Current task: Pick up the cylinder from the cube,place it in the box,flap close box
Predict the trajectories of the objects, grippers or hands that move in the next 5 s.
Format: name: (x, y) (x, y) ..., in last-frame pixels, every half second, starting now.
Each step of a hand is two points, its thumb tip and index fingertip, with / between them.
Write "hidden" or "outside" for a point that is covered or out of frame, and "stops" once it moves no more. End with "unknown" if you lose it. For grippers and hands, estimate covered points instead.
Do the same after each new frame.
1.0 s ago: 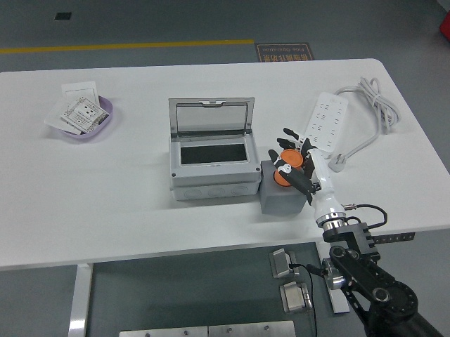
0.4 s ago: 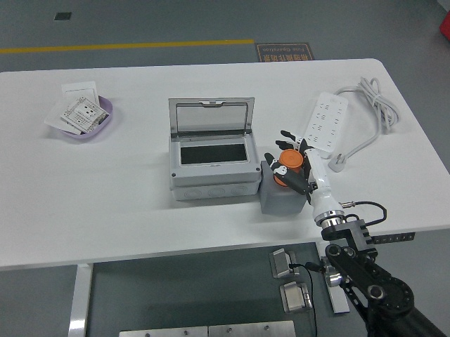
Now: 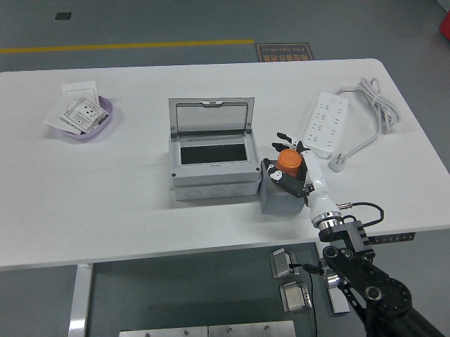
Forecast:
orange cylinder: (287, 168) (286, 168) (285, 165) (284, 139) (250, 137) (226, 143) (223, 143) (222, 147) (221, 153) (224, 154) hidden
five-fingered robot hand: (265, 161)/(278, 135) (273, 156)/(274, 136) (272, 159)/(268, 143) (268, 137)/(262, 123) (232, 138)/(225, 127) (209, 146)/(201, 137) (204, 148)/(196, 139) (198, 154)/(194, 141) (180, 156)/(190, 132) (184, 129)/(195, 107) (187, 103)/(200, 81)
human hand on the left: outside outside (60, 40)/(63, 53) (118, 29)/(124, 43) (130, 40)/(133, 56) (165, 50)/(166, 65) (180, 73)/(180, 88) (191, 115)/(185, 128) (189, 110)/(185, 128) stops
human hand on the right: outside outside outside (153, 37)/(162, 44) (183, 54)/(186, 62) (203, 97)/(207, 117) (208, 98)/(213, 119) (210, 95)/(213, 121) (210, 95)/(212, 124) stops

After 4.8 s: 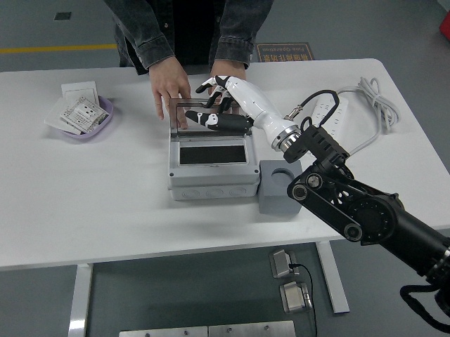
transparent hinged box lid: (212, 117) (212, 117) (212, 117) (212, 118) (212, 131) (213, 142) (213, 150) stops
five-fingered robot hand: (186, 114)/(196, 91) (190, 86)/(205, 67) (197, 96)/(215, 80) (203, 107)/(221, 93) (204, 129)/(215, 109) (214, 137)/(224, 116) (250, 125)/(258, 107) (332, 95)/(332, 92) (401, 83)/(389, 97) (425, 77)/(411, 92) (416, 83)/(408, 89)
human hand on the left: (188, 109)/(185, 128) (188, 109)/(185, 128) (188, 108)/(185, 128) (188, 108)/(185, 128) (188, 107)/(184, 124) (118, 57)/(117, 70) (54, 41)/(52, 51) (20, 63)/(17, 69) outside outside outside
human hand on the right: (210, 95)/(212, 125) (210, 95)/(212, 126) (210, 95)/(212, 126) (210, 95)/(212, 126) (210, 95)/(212, 123) (201, 87)/(206, 100) (195, 81)/(202, 87) outside outside outside outside

